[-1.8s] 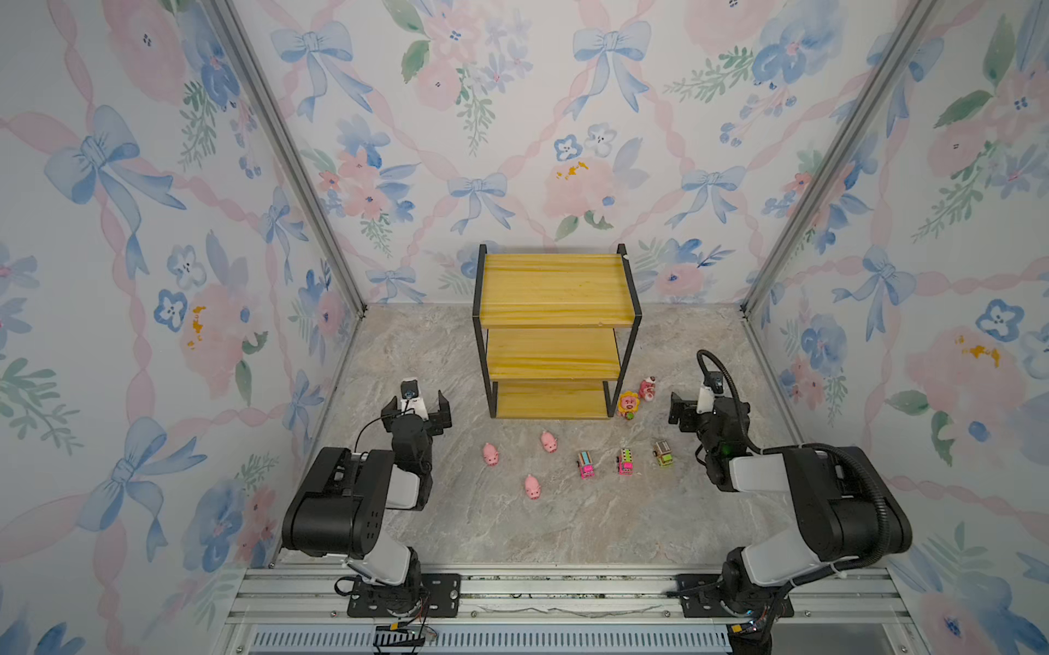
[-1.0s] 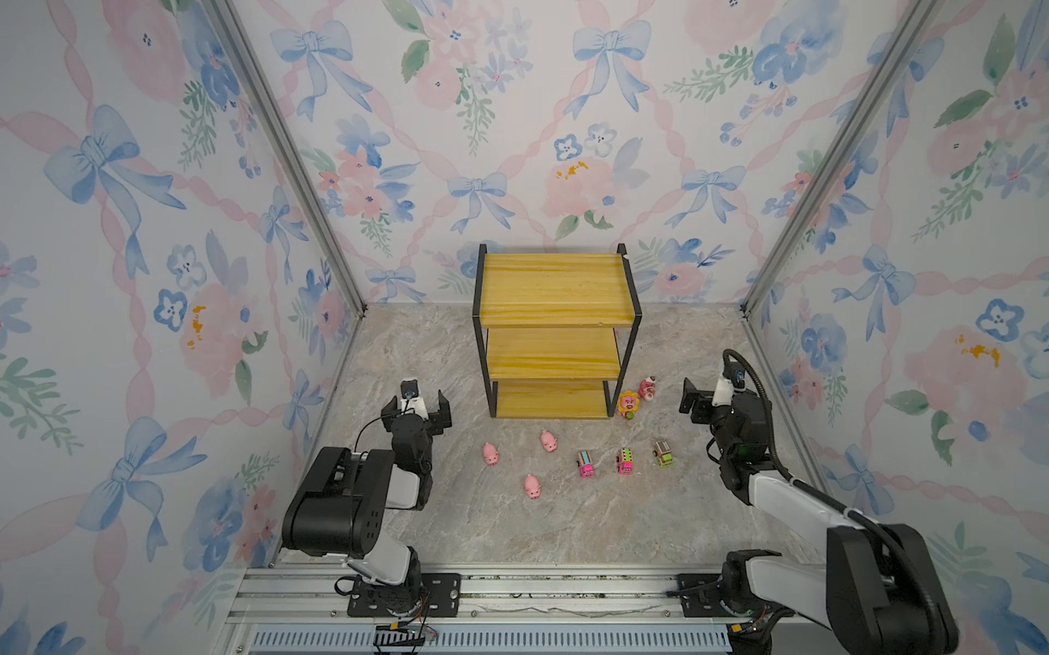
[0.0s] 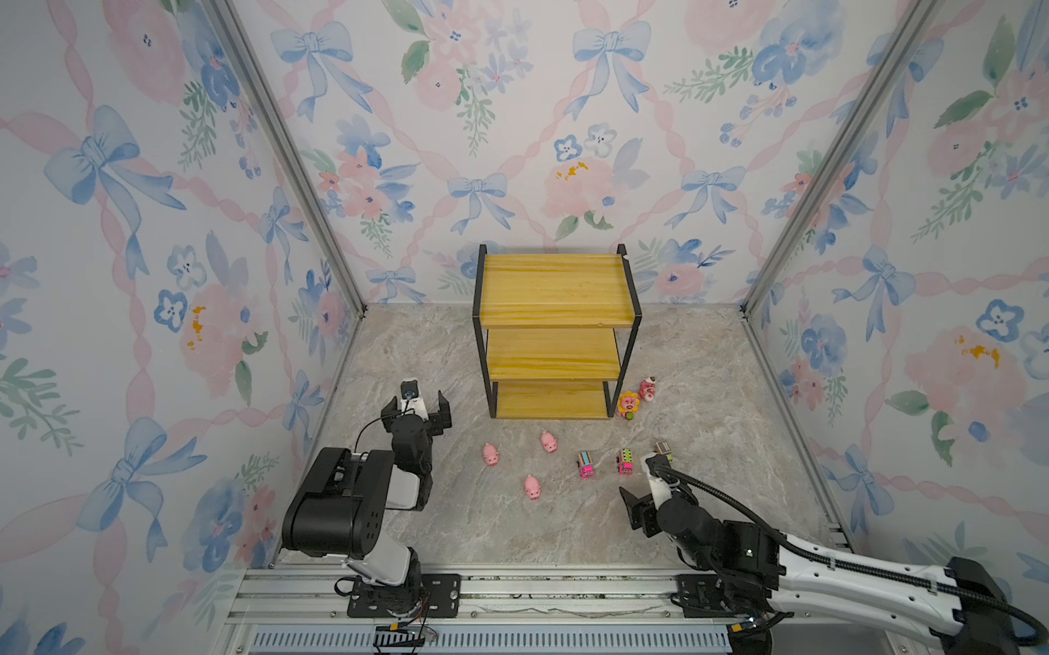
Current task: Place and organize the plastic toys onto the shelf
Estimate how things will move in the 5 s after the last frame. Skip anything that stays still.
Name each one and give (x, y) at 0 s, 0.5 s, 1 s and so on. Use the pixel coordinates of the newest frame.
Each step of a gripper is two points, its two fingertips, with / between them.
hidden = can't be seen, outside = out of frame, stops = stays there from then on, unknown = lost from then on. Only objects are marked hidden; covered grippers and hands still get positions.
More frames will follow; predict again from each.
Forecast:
pink and teal toy truck: (585, 463) (585, 463) (585, 463) (585, 463) (586, 463) (587, 462) (587, 459) (587, 451) (581, 436) (574, 422) (574, 416)
robot's right gripper: (621, 490)/(653, 474) (582, 485)/(614, 467) (576, 480)/(607, 465) (578, 475)/(608, 462) (576, 471)/(602, 459) (581, 467)/(598, 459) (581, 467)/(595, 461) (581, 465)/(591, 460) (573, 437)/(583, 433) (570, 424)/(580, 420) (572, 420)/(582, 417)

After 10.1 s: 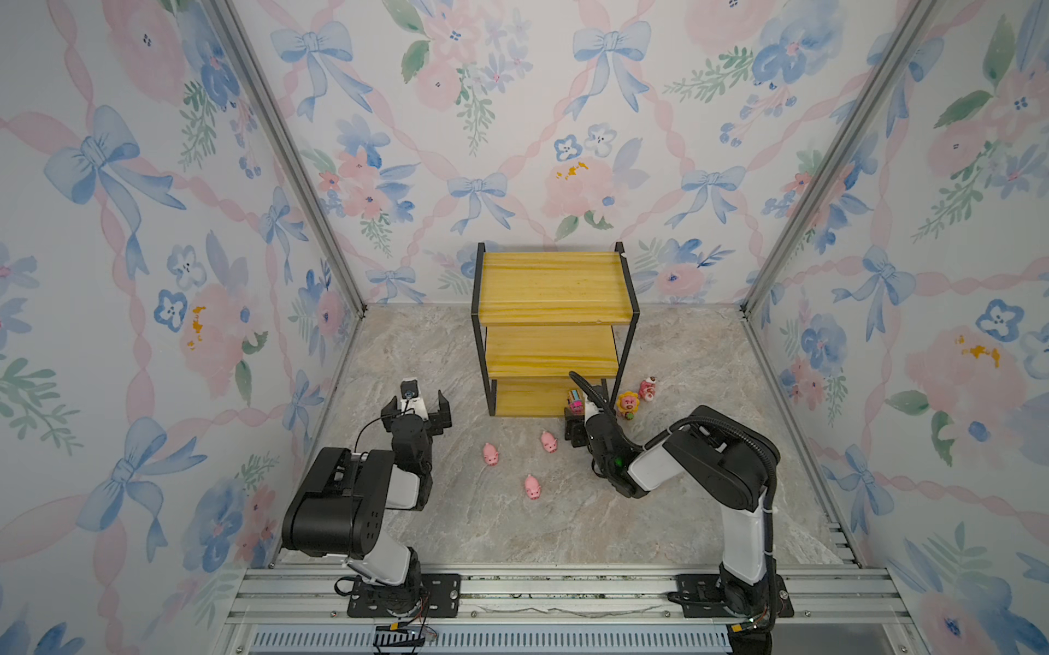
pink and green toy truck: hidden hidden (624, 458) (624, 458) (624, 458) (624, 458) (624, 458) (618, 452) (605, 440) (585, 434) (554, 429)
robot's left gripper: (398, 397)/(440, 393) (398, 397)/(440, 393) (398, 397)/(440, 393) (398, 397)/(440, 393) (398, 397)/(440, 393) (398, 397)/(440, 393) (398, 397)/(440, 393) (398, 397)/(440, 393) (398, 397)/(441, 392) (411, 377)/(454, 379) (438, 401)/(477, 408)
robot's right gripper: (565, 410)/(593, 406) (568, 424)/(598, 415) (621, 446)/(651, 442) (623, 470)/(651, 467) (617, 468)/(644, 465) (612, 461)/(635, 458) (614, 461)/(633, 459) (617, 462)/(628, 460) (600, 451)/(610, 448) (580, 441)/(590, 437) (548, 433)/(557, 428)

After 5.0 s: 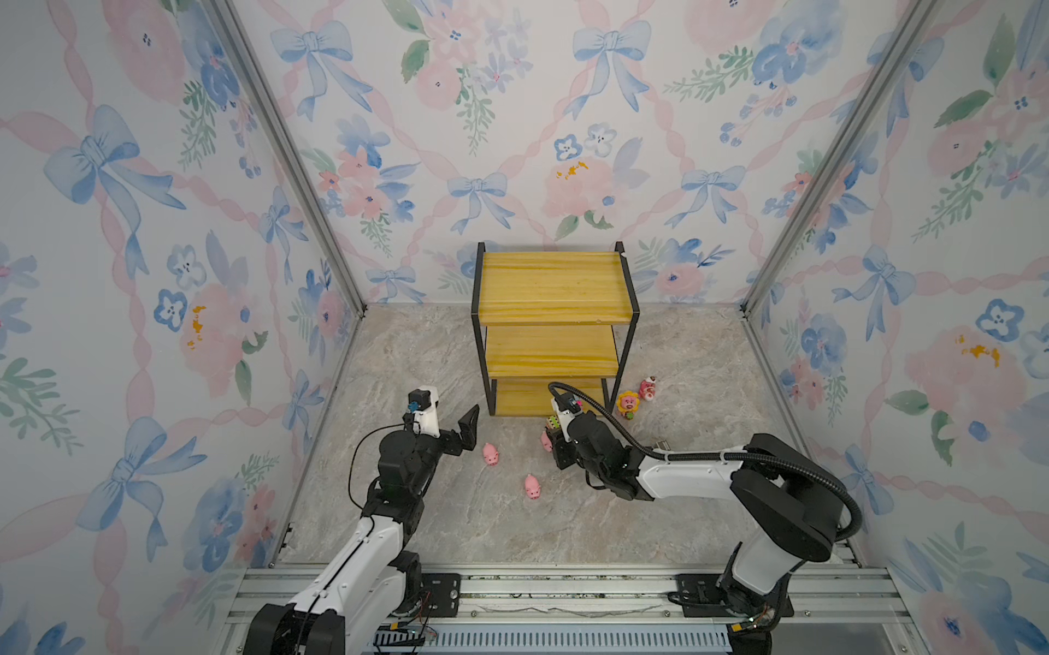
pink and green toy truck: (554, 429) (540, 423) (533, 421) (533, 419) (533, 417) (533, 414) stops
robot's left gripper: (438, 401)/(477, 407) (448, 421)/(485, 429) (454, 428)/(489, 437) (458, 430)/(492, 440) (463, 434)/(497, 446) stops
robot's right gripper: (548, 433)/(557, 428) (533, 428)/(542, 424) (528, 421)/(537, 417) (527, 419)/(536, 415) (529, 420)/(539, 416) (529, 414)/(539, 411) stops

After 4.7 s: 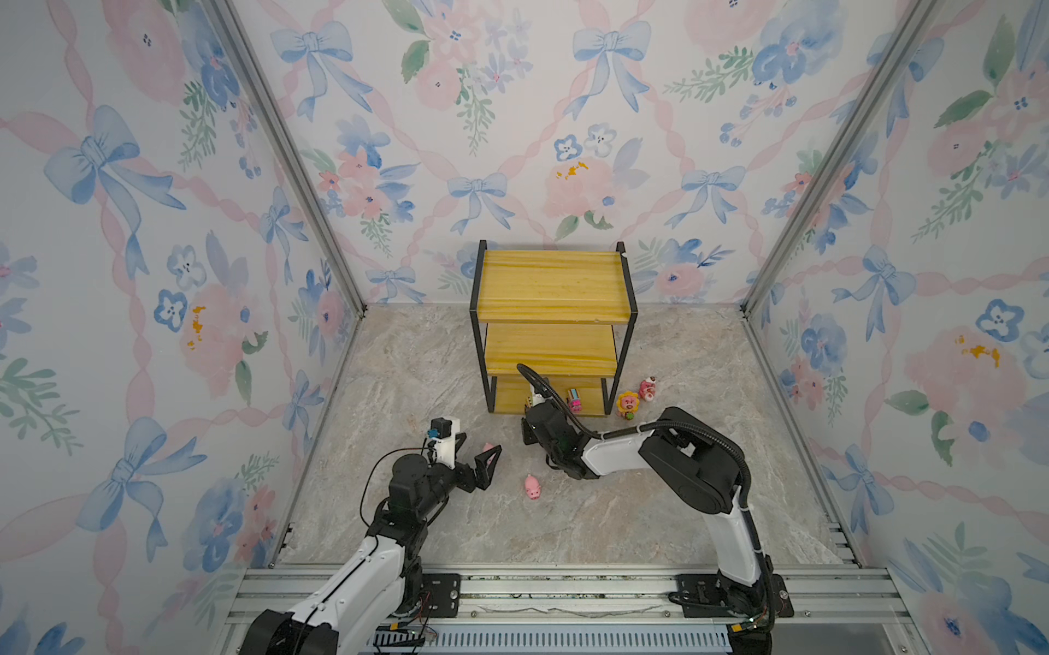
robot's right gripper: (527, 408)/(537, 406) (527, 404)/(536, 402) (528, 404)/(538, 402) (531, 401)/(541, 400) (531, 400)/(540, 399) (531, 400)/(540, 399) (526, 401)/(548, 398) (531, 412)/(558, 407) (540, 424)/(569, 414) (634, 413)/(659, 415) (662, 464)/(687, 471)

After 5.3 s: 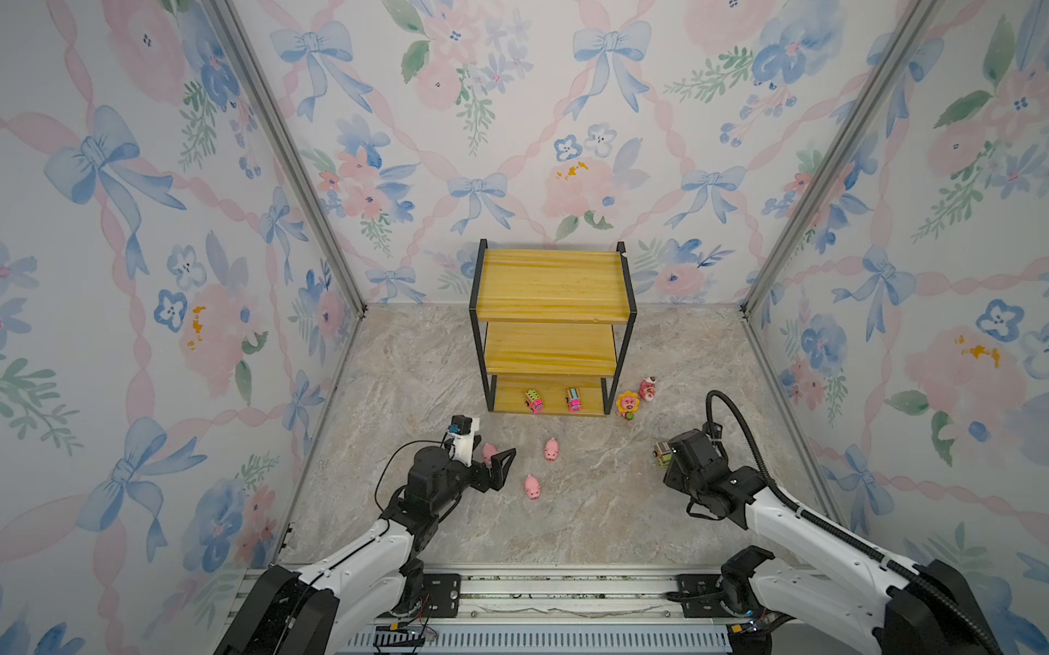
green and brown toy truck: (662, 452) (662, 452) (662, 452) (662, 450) (662, 450) hidden hidden (592, 458) (565, 449) (530, 443) (516, 440)
robot's left gripper: (481, 438)/(514, 451) (483, 435)/(517, 445) (482, 435)/(516, 444) (482, 435)/(516, 445) (481, 438)/(516, 447) (479, 439)/(514, 448) (476, 440)/(511, 448) (475, 443)/(510, 450) (466, 437)/(502, 443) (453, 435)/(490, 438) (453, 436)/(490, 440)
robot's right gripper: (671, 466)/(695, 476) (671, 463)/(691, 471) (663, 457)/(683, 463) (657, 454)/(677, 459) (655, 451)/(675, 454) (652, 453)/(666, 455) (638, 450)/(648, 450) (602, 462)/(612, 459) (558, 450)/(567, 445) (525, 453)/(534, 448) (512, 446)/(520, 441)

